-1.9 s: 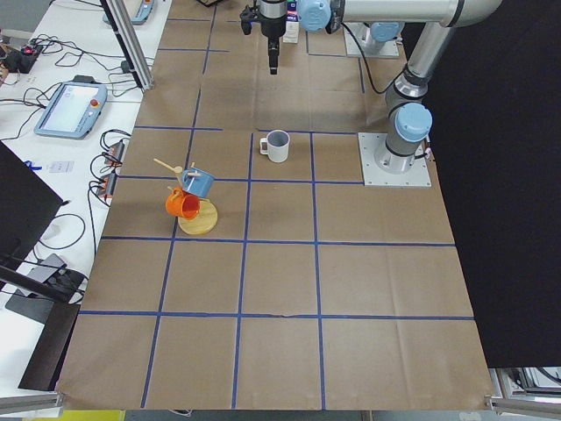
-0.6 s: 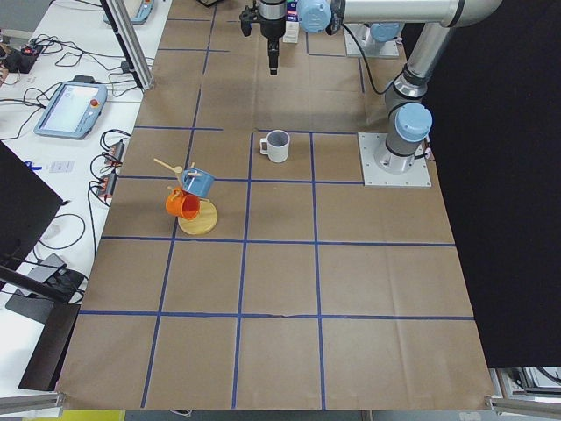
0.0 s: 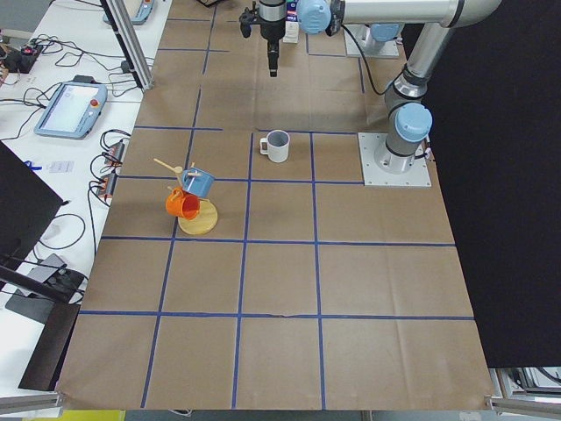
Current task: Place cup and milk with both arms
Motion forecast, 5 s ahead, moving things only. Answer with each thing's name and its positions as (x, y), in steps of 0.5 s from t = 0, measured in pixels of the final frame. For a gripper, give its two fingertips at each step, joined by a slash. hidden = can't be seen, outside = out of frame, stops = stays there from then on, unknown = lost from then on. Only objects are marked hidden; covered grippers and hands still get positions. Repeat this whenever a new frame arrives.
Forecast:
white mug: (277, 146) (277, 146) (277, 146) (277, 146) (277, 146) (276, 146) (272, 144) (267, 140) (246, 115) (225, 90) (216, 82)
robot's left gripper: (274, 77)/(275, 59) (274, 105)/(277, 88) (285, 138)/(286, 120) (278, 145)/(279, 127) (274, 151)/(276, 133) (277, 155)/(278, 139) (280, 156)/(280, 153) (270, 145)/(270, 144) (244, 108)/(244, 107) (223, 88)/(224, 87) (215, 87)/(215, 87)

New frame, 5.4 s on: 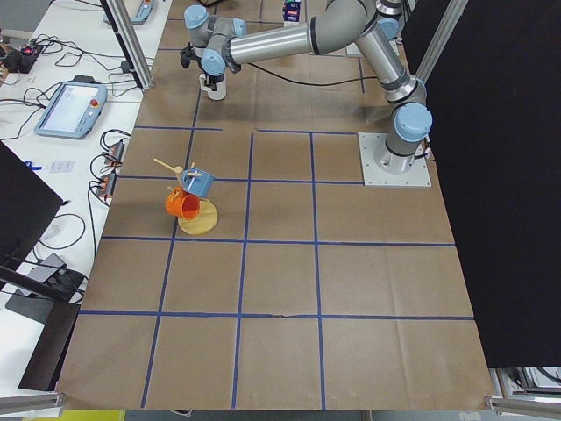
blue and white milk carton: (291, 20) (291, 20) (291, 20) (291, 20) (291, 20) (291, 20) (291, 20) (291, 20) (290, 19) (290, 17) (281, 14)
robot's left gripper: (216, 90)/(216, 89) (217, 90)/(217, 89) (216, 93)/(217, 87) (217, 80)/(220, 65) (243, 47)/(245, 30) (282, 51)/(280, 33) (283, 60)/(280, 42) stops
robot's right gripper: outside outside outside outside outside outside (292, 8)/outside (294, 9)/outside (290, 7)/outside (289, 3)/outside outside

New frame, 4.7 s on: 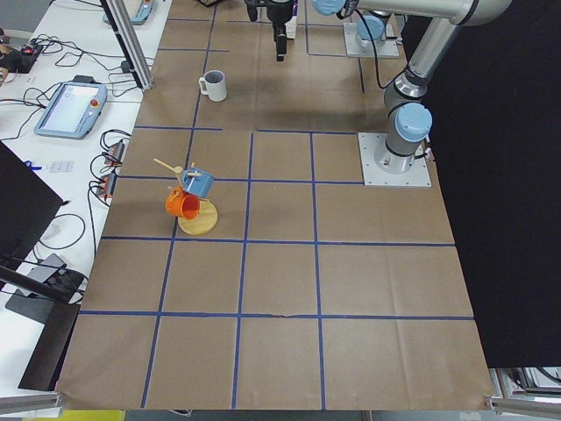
blue and white milk carton: (289, 17) (276, 12) (263, 8) (245, 20) (222, 49) (217, 56) (217, 59) stops
robot's right gripper: (288, 1)/outside outside outside (230, 12)/(229, 5) (215, 41)/(215, 34) (212, 49)/(213, 41) (211, 51)/(213, 40) (215, 34)/(216, 20) outside outside outside

